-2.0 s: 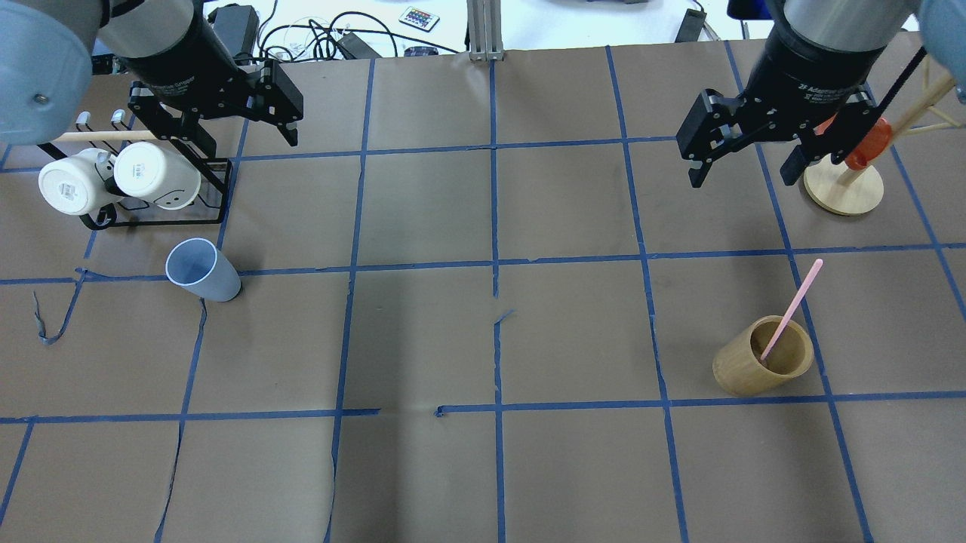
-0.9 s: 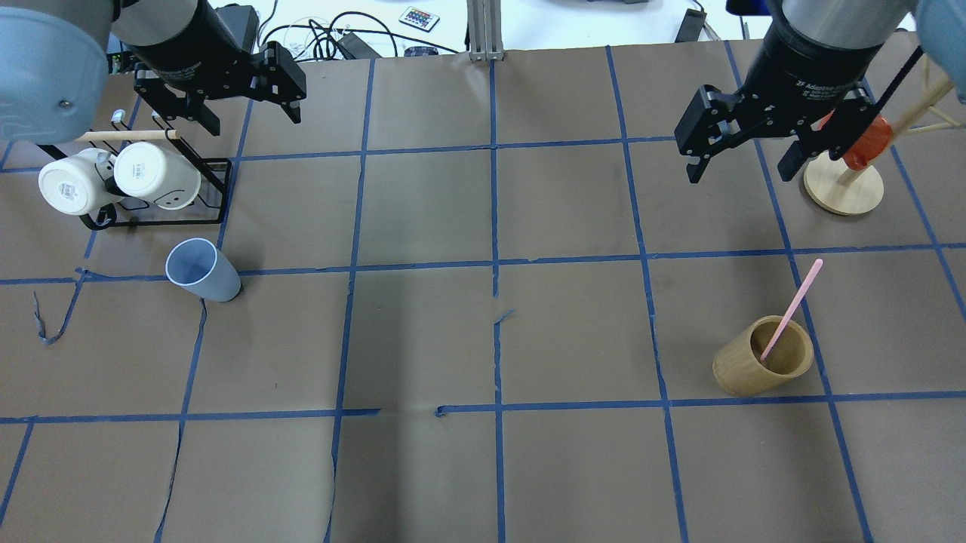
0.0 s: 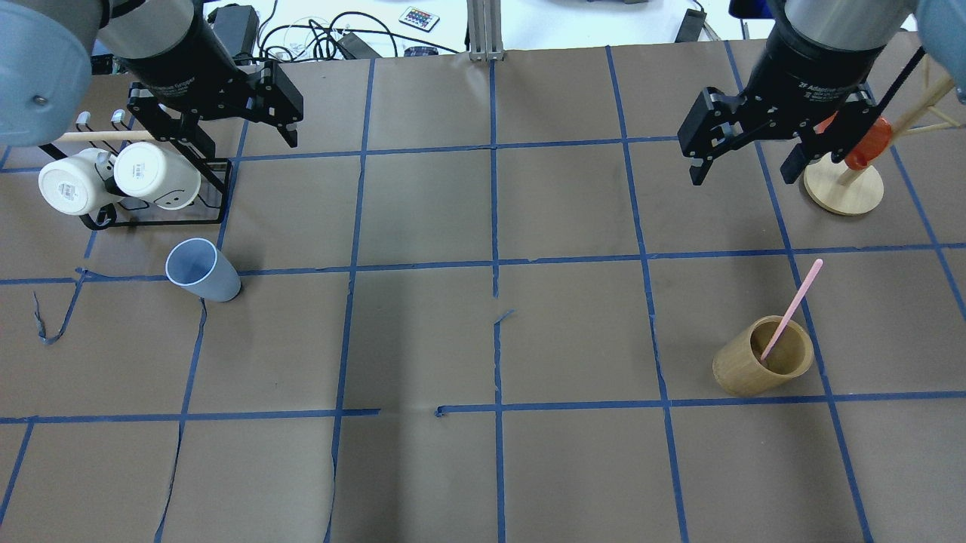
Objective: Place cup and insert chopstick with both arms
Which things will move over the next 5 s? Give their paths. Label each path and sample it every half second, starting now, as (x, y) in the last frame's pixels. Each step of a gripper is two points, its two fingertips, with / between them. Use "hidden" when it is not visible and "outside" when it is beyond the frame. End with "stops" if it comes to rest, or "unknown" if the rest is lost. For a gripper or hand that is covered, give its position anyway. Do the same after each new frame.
light blue cup: (204, 270) (204, 270) (204, 270) (204, 270) (204, 270) (206, 270) (219, 268) (273, 255) (388, 229) (464, 233) (486, 242)
robot's left gripper: (216, 153)/(291, 141) (155, 174)/(231, 171) (105, 225)/(169, 220) (115, 263)/(171, 259) (121, 275)/(173, 270) (137, 280)/(181, 274) (189, 271)/(193, 270) (219, 252)/(222, 252) (360, 231)/(363, 231) (446, 240)/(449, 239) (462, 252)/(470, 250)
robot's right gripper: (696, 178)/(780, 178) (703, 181)/(788, 180) (752, 181)/(845, 177) (807, 180)/(901, 184) (803, 186)/(889, 205) (775, 237)/(852, 261) (775, 271)/(850, 296) (783, 280)/(837, 300) (797, 285)/(821, 294) (804, 280)/(813, 283) (813, 261)/(820, 264)

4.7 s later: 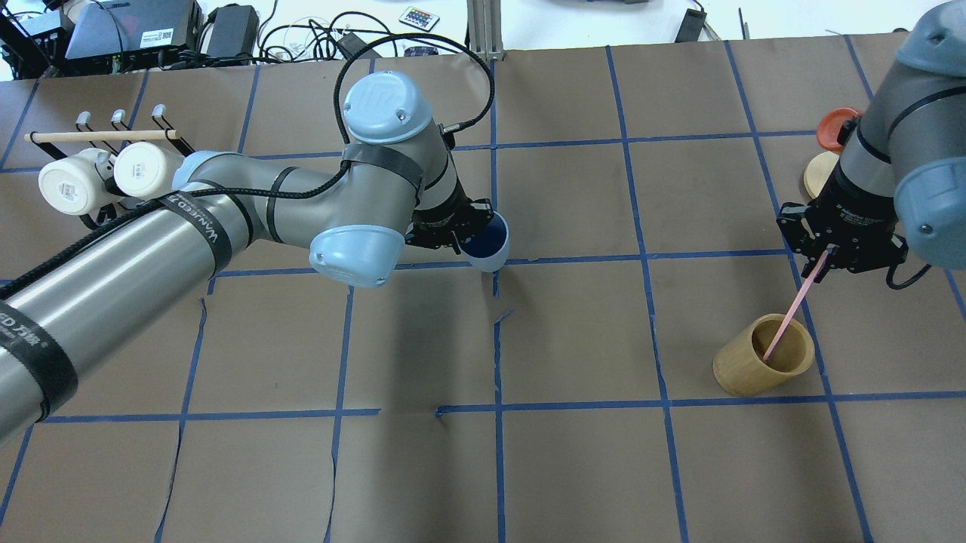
pink chopstick: (791, 312) (804, 299) (823, 261) (749, 224) (638, 190) (545, 185) (503, 190) (500, 202) (504, 217) (515, 228) (515, 228)
robot's left gripper: (459, 247)/(462, 246) (457, 251)/(479, 243) (381, 199)/(442, 187) (252, 143)/(323, 143) (213, 140)/(288, 139) (206, 152)/(282, 149) (207, 155)/(283, 153) (215, 159)/(290, 156) stops
robot's right gripper: (807, 274)/(814, 276) (821, 257)/(828, 259) (848, 218)/(857, 221) (805, 170)/(813, 173) (661, 147)/(667, 150) (546, 140)/(553, 143) (494, 137)/(500, 140) (493, 146)/(500, 149) (484, 139)/(511, 150) (498, 91)/(568, 114) (599, 95)/(675, 108)

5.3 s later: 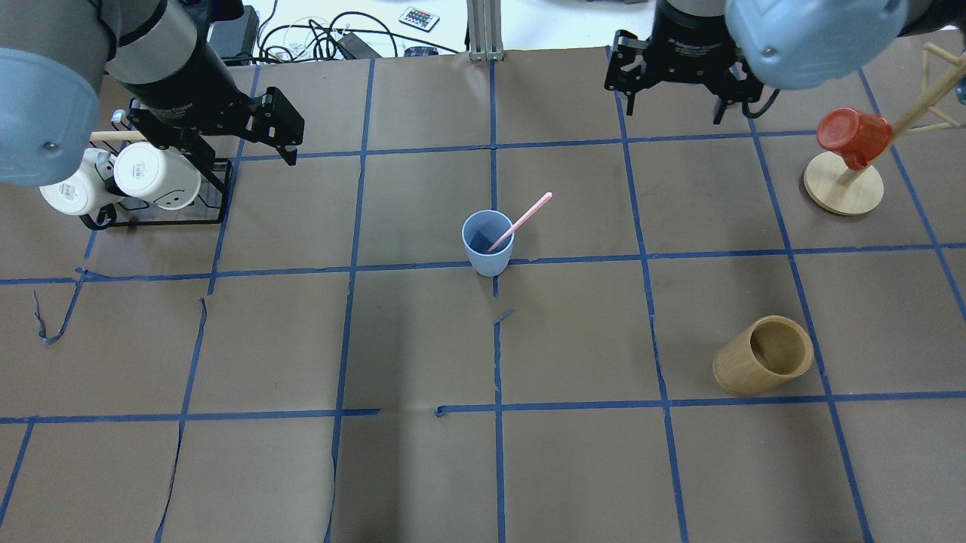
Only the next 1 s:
robot's right gripper: (658, 119)/(739, 123) (727, 147)/(816, 146) (717, 158)/(805, 158)

